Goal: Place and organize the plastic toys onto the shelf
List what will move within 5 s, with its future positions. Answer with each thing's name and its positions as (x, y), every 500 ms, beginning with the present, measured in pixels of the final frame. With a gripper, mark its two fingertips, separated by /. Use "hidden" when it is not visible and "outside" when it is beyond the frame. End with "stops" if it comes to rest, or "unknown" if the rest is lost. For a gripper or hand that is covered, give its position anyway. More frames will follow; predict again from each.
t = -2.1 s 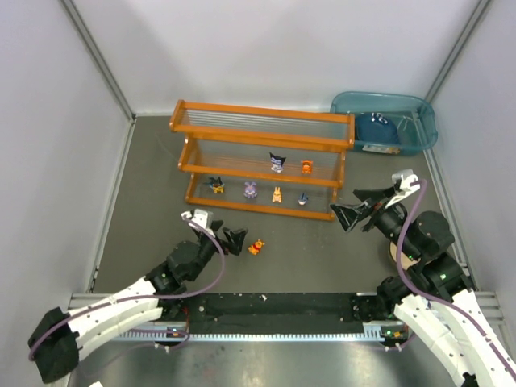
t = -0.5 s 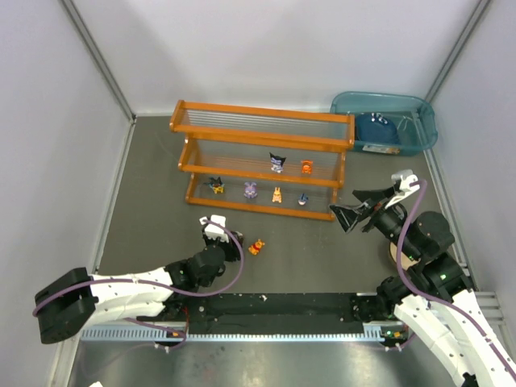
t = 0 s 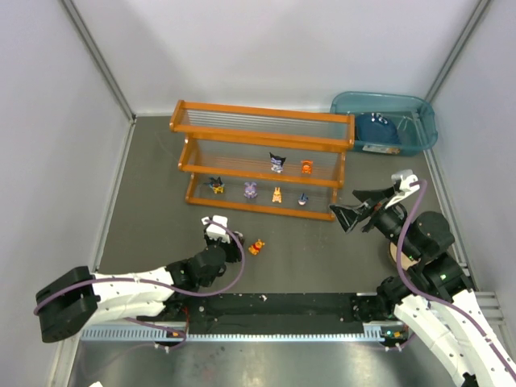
pink and white bunny figurine: (234, 243) (234, 243) hidden hidden hidden hidden hidden hidden (215, 152) stops
robot's left gripper: (229, 235)/(243, 238) (230, 236)/(243, 239) (233, 235)/(245, 238) (217, 182)/(230, 183) (210, 156)/(223, 157) (202, 151)/(214, 151) (207, 152)/(220, 152) (209, 151)/(221, 152) (208, 151)/(223, 151) (204, 150)/(225, 151) (222, 180)/(244, 186)

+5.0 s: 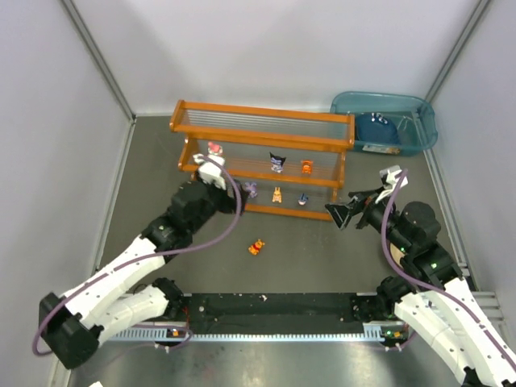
yellow bear figurine with red shirt: (256, 247) (256, 247) (256, 247) (256, 247) (256, 244) (256, 225) (248, 191) (243, 170) (242, 161) (245, 160) (247, 158)
robot's left gripper: (226, 184)/(248, 191) (243, 225)/(262, 235) (257, 231)/(270, 242) (253, 240)/(264, 249) (255, 244)/(261, 249) (259, 234)/(261, 235) (245, 185)/(250, 186) (240, 162)/(245, 164) (246, 162)/(250, 163) (246, 158)/(250, 159) (246, 155)/(251, 156)

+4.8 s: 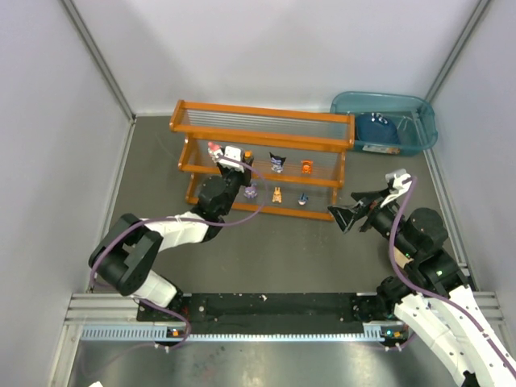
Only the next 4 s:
robot's left gripper: (247, 155)/(251, 156) (245, 154)/(249, 155) (245, 154)/(249, 155) (243, 155)/(250, 157) (240, 155)/(253, 159) (233, 151)/(256, 156) (223, 153)/(250, 161) (202, 186)/(228, 188) (194, 203)/(219, 202)

